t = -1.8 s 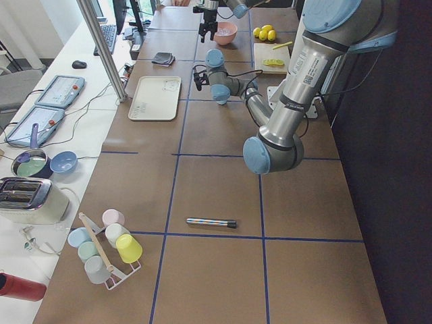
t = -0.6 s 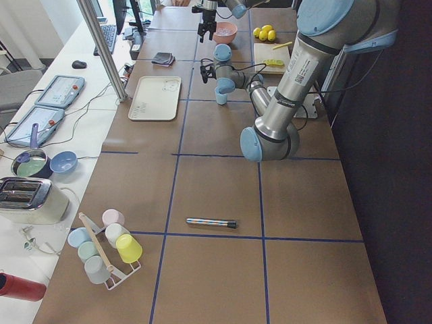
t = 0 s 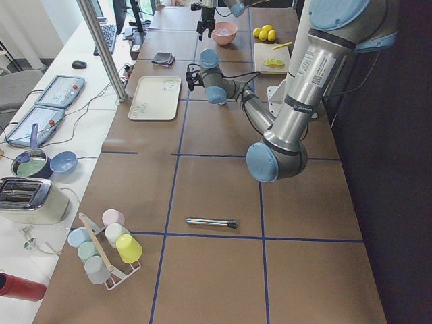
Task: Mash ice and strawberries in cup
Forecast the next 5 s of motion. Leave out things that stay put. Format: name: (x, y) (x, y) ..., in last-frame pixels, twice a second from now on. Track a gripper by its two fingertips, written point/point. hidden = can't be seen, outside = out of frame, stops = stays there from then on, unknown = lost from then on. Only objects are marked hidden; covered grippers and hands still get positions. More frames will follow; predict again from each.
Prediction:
steel muddler with black tip: (211, 222) (211, 222) (211, 222) (211, 222) (211, 222) (211, 222) (211, 222) (211, 220) (211, 201) (215, 150) (218, 98)
robot's left gripper: (211, 100)/(208, 86) (198, 141)/(200, 126) (184, 190)/(188, 174) (185, 211)/(186, 194) (191, 221)/(192, 203) (195, 226)/(196, 209) (198, 229)/(199, 213) (199, 228)/(200, 218) (194, 212)/(195, 206) (186, 148)/(188, 143) (204, 78)/(208, 75)
robot's right gripper: (201, 40)/(209, 37) (201, 35)/(209, 33) (201, 29)/(208, 26) stops

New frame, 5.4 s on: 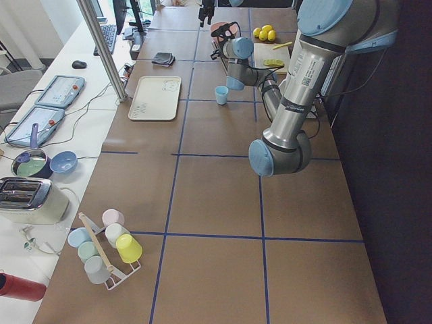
steel muddler with black tip: (221, 59) (220, 63) (218, 67) (220, 73) (222, 78) (218, 72) (215, 66) (207, 77) (196, 107) (185, 137) (187, 170)
robot's left gripper: (214, 54)/(218, 52) (215, 52)/(219, 49) (212, 57)/(216, 55) (215, 63)/(219, 62) (217, 69)/(221, 68) (219, 63)/(223, 62) (214, 52)/(218, 51) (201, 60)/(205, 59) (188, 83)/(191, 82) (172, 125)/(175, 123) (172, 176)/(174, 172)

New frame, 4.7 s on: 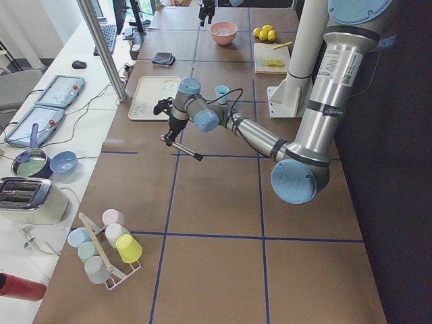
steel muddler with black tip: (182, 148) (190, 182) (197, 207) (199, 214) (201, 220) stops
robot's left gripper: (170, 143)/(173, 140) (177, 193)/(178, 188) (185, 213)/(186, 208) (188, 222)/(189, 217) (189, 225)/(190, 220) (189, 225)/(190, 219) (188, 227)/(190, 215) (186, 216)/(189, 198) (179, 207)/(184, 187) (180, 214)/(187, 191) (188, 217)/(194, 194)
robot's right gripper: (202, 26)/(209, 23) (204, 26)/(210, 23) (204, 26)/(211, 23) (204, 26)/(211, 23) (204, 26)/(211, 23) (204, 26)/(211, 23) (204, 26)/(210, 23) (204, 26)/(211, 23) (203, 17)/(208, 14) (201, 11)/(204, 7) (208, 8)/(208, 3)

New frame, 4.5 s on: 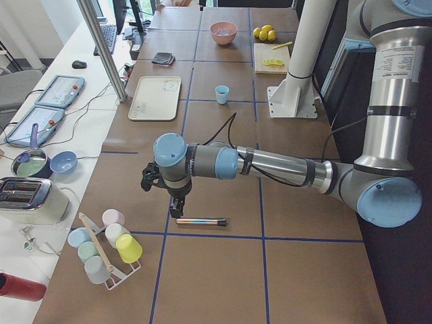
robot's left gripper: (181, 214)/(187, 191) (188, 218)/(195, 194) (192, 220)/(198, 196) (194, 222)/(197, 198) (196, 219)/(200, 195) (201, 222)/(205, 198) (206, 228)/(210, 204) (208, 229)/(211, 205) (209, 232)/(211, 207) (209, 232)/(211, 208) (209, 237)/(211, 213)
robot's right gripper: (202, 10)/(204, 6) (209, 8)/(208, 3) stops

